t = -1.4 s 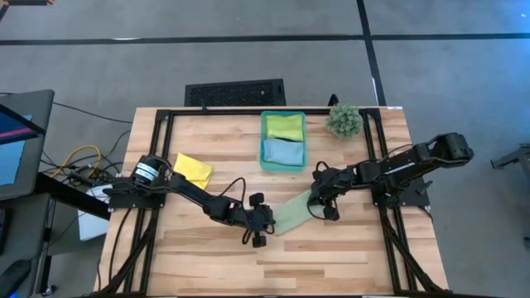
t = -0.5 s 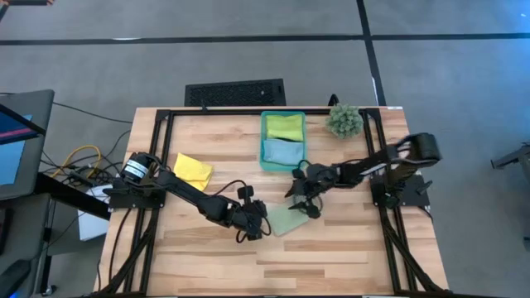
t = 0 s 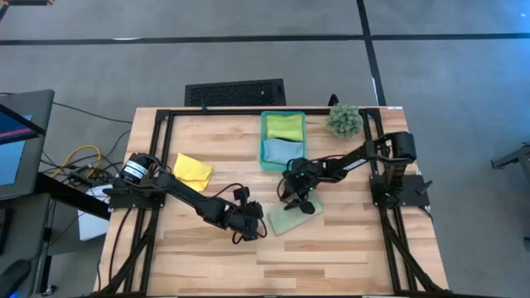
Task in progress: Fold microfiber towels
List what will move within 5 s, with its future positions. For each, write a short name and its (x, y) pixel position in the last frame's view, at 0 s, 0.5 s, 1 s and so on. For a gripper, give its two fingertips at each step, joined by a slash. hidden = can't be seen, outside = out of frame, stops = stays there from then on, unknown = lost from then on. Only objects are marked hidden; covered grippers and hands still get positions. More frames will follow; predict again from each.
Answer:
pale green towel: (294, 212) (298, 213) (301, 215) (305, 216) (305, 216) (305, 216) (305, 215) (301, 211) (290, 164) (281, 149) (283, 147)
robot's right gripper: (287, 212)/(282, 202) (291, 213)/(291, 212) (298, 214)/(298, 213) (300, 216)/(299, 215) (295, 214)/(290, 206) (302, 217)/(297, 207) (301, 212)/(300, 210) (303, 209)/(303, 208) (295, 159)/(295, 157) (282, 143)/(282, 142) (285, 143)/(285, 141)

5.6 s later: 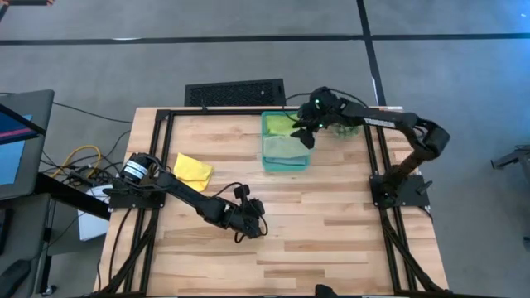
robot's right gripper: (290, 136)/(291, 128) (299, 145)/(299, 144) (295, 148)/(295, 148) (301, 142)/(302, 138) (298, 142)/(298, 140) (292, 134)/(293, 133) (300, 137)/(301, 131) (302, 144)/(302, 140) (299, 150)/(300, 148) (294, 139)/(295, 136) (271, 142)/(271, 142)

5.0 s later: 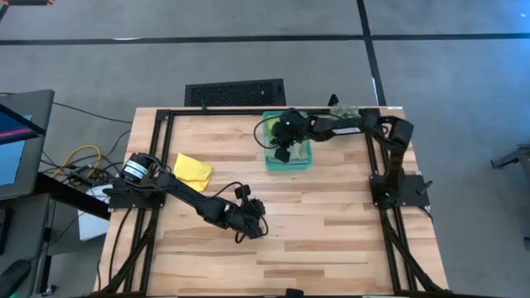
yellow towel: (192, 172) (192, 172) (192, 172) (192, 172) (192, 172) (192, 172) (197, 172) (224, 172) (241, 182) (247, 192) (248, 195)
robot's left gripper: (264, 207)/(264, 207) (264, 207)/(264, 207) (264, 208)/(264, 208) (264, 208)/(264, 208) (246, 194)/(246, 194) (195, 177)/(199, 179) (196, 180)/(204, 184) (221, 184)/(221, 185) (244, 177)/(244, 177) (259, 189)/(262, 195) (245, 198)/(247, 206)
robot's right gripper: (271, 142)/(271, 142) (273, 136)/(273, 135) (278, 147)/(278, 146) (278, 142)/(278, 142) (298, 190)/(298, 189) (308, 230)/(307, 230) (314, 202)/(314, 201) stops

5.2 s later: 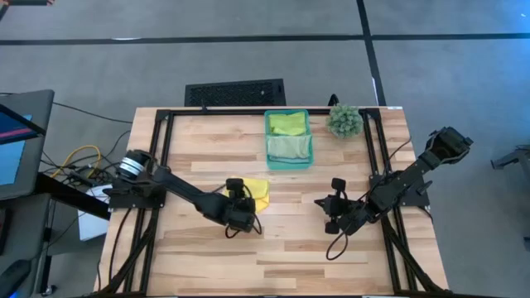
yellow towel: (248, 195) (265, 205) (283, 215) (292, 209) (298, 218) (299, 209) (299, 213) (303, 229) stops
robot's left gripper: (246, 195)/(247, 202) (257, 199)/(257, 199) (273, 187)/(273, 187) (296, 216)/(296, 216) (281, 192)/(282, 194) (277, 181)/(283, 189) (276, 194)/(279, 202) (272, 190)/(276, 195) (282, 222)/(282, 228) (280, 220)/(280, 220) (275, 207)/(275, 207)
robot's right gripper: (315, 202)/(315, 201) (315, 202)/(315, 201) (315, 203)/(315, 202) (315, 203)/(315, 202) (316, 205)/(316, 205) (316, 210)/(316, 209) (308, 220)/(308, 220) (324, 252)/(323, 251) (315, 244)/(315, 243) (314, 241)/(314, 240) (310, 236)/(310, 235)

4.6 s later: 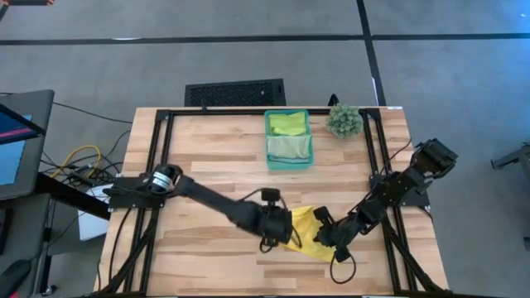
yellow towel: (308, 233) (304, 233) (303, 231) (302, 233) (309, 254) (302, 240) (297, 227) (296, 223) (297, 229) stops
robot's left gripper: (280, 215)/(280, 215) (274, 207)/(274, 207) (275, 204)/(275, 204) (273, 212)/(273, 212) (274, 253)/(274, 253) (263, 206)/(263, 206) (263, 192)/(263, 192) (246, 173)/(248, 179) (268, 217)/(269, 224) (278, 196)/(278, 197) (264, 191)/(264, 192)
robot's right gripper: (315, 241)/(314, 240) (309, 238)/(309, 237) (301, 240)/(300, 229) (298, 228)/(298, 227) (338, 260)/(337, 260) (319, 201)/(319, 200) (324, 161)/(326, 157) (319, 210)/(318, 205) (319, 244)/(316, 238) (315, 220)/(315, 214) (312, 201)/(312, 200)

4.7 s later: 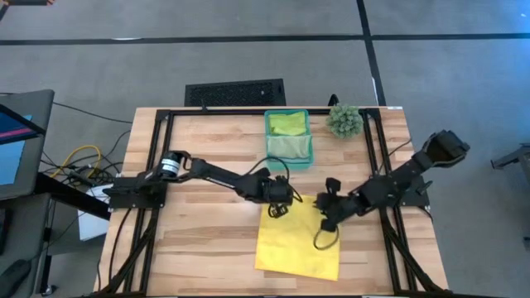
yellow towel: (299, 234) (296, 233) (294, 232) (294, 232) (294, 232) (294, 232) (294, 232) (294, 232) (294, 228) (294, 219) (294, 223)
robot's left gripper: (277, 191)/(277, 191) (261, 191)/(261, 191) (260, 186)/(260, 186) (262, 189)/(262, 189) (257, 185)/(257, 185) (260, 191)/(263, 195) (264, 196)/(264, 197) (264, 201)/(264, 201) (264, 199)/(264, 199) (260, 187)/(260, 187) (261, 195)/(261, 195)
robot's right gripper: (313, 207)/(314, 203) (310, 201)/(310, 201) (323, 197)/(324, 195) (335, 195)/(335, 193) (331, 198)/(333, 194) (331, 199)/(333, 194) (329, 197)/(331, 192) (329, 197)/(331, 192) (327, 193)/(328, 193) (328, 181)/(328, 181) (333, 196)/(333, 196)

